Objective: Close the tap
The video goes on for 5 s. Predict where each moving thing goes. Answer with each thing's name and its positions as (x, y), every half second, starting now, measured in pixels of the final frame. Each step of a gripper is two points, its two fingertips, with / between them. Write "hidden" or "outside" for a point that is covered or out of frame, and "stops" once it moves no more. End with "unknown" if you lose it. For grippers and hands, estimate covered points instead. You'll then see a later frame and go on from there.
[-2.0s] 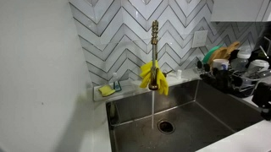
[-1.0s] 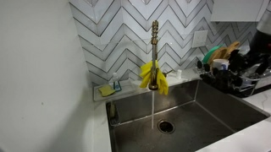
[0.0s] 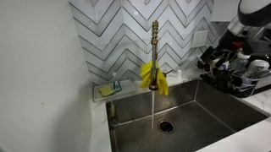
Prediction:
gripper: (216, 67)/(201, 68) (206, 65)/(193, 66) (194, 66)/(182, 67) (185, 67)/(175, 68) (185, 66)/(175, 67) (181, 67)/(172, 67) (177, 70)/(169, 69) (174, 71)/(169, 71) (172, 72)/(171, 72) stops

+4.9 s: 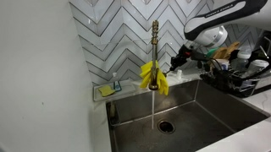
gripper: (172, 70)/(171, 70) (171, 68)/(170, 68) (170, 66)/(168, 66) (169, 66)/(168, 66) (170, 63)/(166, 63) (174, 62)/(165, 62) (171, 65)/(166, 65) (169, 66)/(168, 66) (169, 66)/(168, 66) (168, 65)/(166, 66) (166, 65)/(165, 65)

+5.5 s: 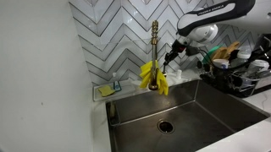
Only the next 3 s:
gripper: (165, 65)/(165, 65) (165, 64)/(163, 64) (164, 59)/(158, 61) (174, 59)/(167, 61) (180, 62)/(173, 65) (191, 58)/(185, 63) (206, 60)/(200, 64)

